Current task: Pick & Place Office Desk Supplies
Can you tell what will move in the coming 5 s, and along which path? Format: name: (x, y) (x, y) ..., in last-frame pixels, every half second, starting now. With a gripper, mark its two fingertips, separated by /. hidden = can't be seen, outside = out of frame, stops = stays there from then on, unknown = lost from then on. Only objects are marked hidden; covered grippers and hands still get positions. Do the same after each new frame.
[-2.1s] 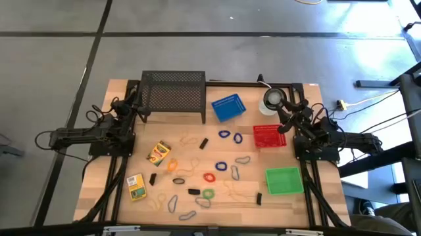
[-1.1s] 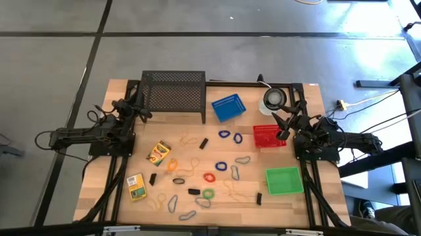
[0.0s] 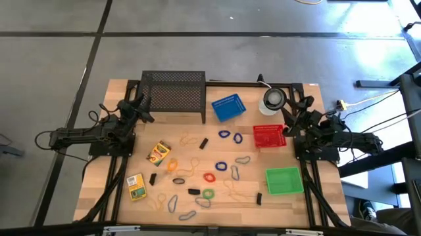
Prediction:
robot's left gripper: (145, 95)/(151, 98) (150, 96)/(155, 101) (159, 105)/(162, 112) stops
robot's right gripper: (281, 107)/(285, 99) (263, 109)/(267, 102) (238, 119)/(241, 111) (233, 133)/(236, 125) (234, 143)/(237, 136) (235, 142)/(238, 137) (235, 142)/(236, 142) (226, 114)/(226, 114) (218, 95)/(219, 94) (222, 102)/(223, 102) (225, 107)/(226, 106)

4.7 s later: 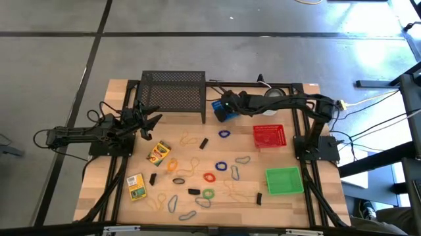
blue hair tie: (224, 134) (224, 134) (224, 134) hidden hidden hidden hidden hidden (202, 131) (204, 132) hidden
robot's right gripper: (225, 105)/(225, 105) (224, 107)/(227, 105) (228, 110)/(234, 106) (222, 130)/(225, 124) (223, 140)/(224, 134) (224, 139)/(226, 133) (225, 138)/(225, 137) (221, 136)/(221, 136) (198, 142)/(198, 141) (203, 135)/(203, 134) (219, 117)/(219, 116)

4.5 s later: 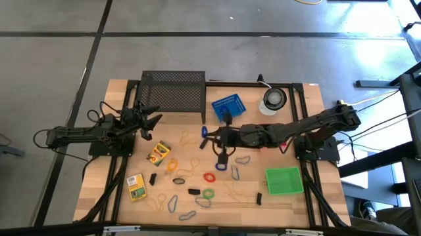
blue hair tie: (204, 132) hidden hidden hidden hidden hidden hidden (229, 109) stops
robot's right gripper: (203, 135)/(203, 134) (219, 117)/(219, 116) (225, 115)/(225, 115) (224, 115)/(225, 114) (229, 105)/(230, 104) (227, 108)/(229, 107) (226, 112)/(231, 108) (222, 151)/(223, 146) (223, 164)/(223, 158) (220, 165)/(220, 160) (221, 165)/(220, 160)

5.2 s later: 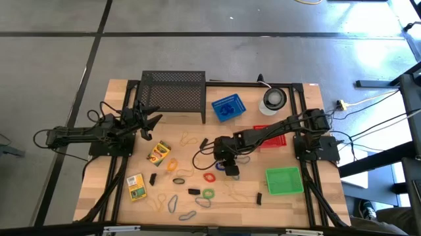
blue hair tie: (221, 166) (221, 166) (223, 160) (222, 153) (222, 150) (221, 148) (219, 147) hidden hidden hidden (195, 144)
robot's right gripper: (221, 165)/(220, 160) (222, 163)/(220, 158) (225, 157)/(224, 152) (224, 152)/(225, 147) (224, 148)/(225, 147) (220, 143)/(220, 143) (218, 141)/(219, 140) (217, 144)/(220, 136) (216, 144)/(218, 138) (216, 141)/(216, 140) (202, 132)/(203, 131)

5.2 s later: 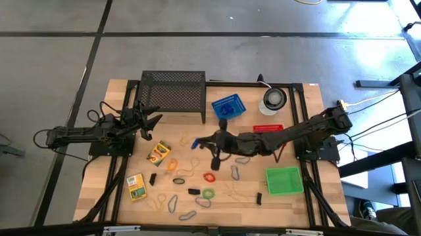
blue hair tie: (195, 144) hidden hidden hidden hidden hidden (234, 109) stops
robot's right gripper: (196, 140)/(197, 139) (218, 116)/(219, 115) (235, 104)/(236, 103) (233, 107)/(234, 107) (231, 108)/(236, 106) (218, 115)/(223, 111) (225, 166)/(225, 161) (237, 165)/(237, 159) (239, 162)/(239, 156) (241, 164)/(241, 158) (240, 162)/(241, 159)

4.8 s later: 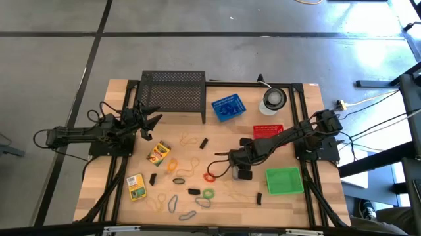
robot's right gripper: (241, 163)/(241, 158) (240, 160)/(240, 160) (223, 145)/(223, 145) (205, 131)/(205, 130) (210, 126)/(210, 126) (244, 123)/(245, 123) (266, 131)/(267, 131) (273, 134)/(274, 133) (268, 134)/(274, 132) (266, 142)/(274, 136) (261, 139)/(268, 133)

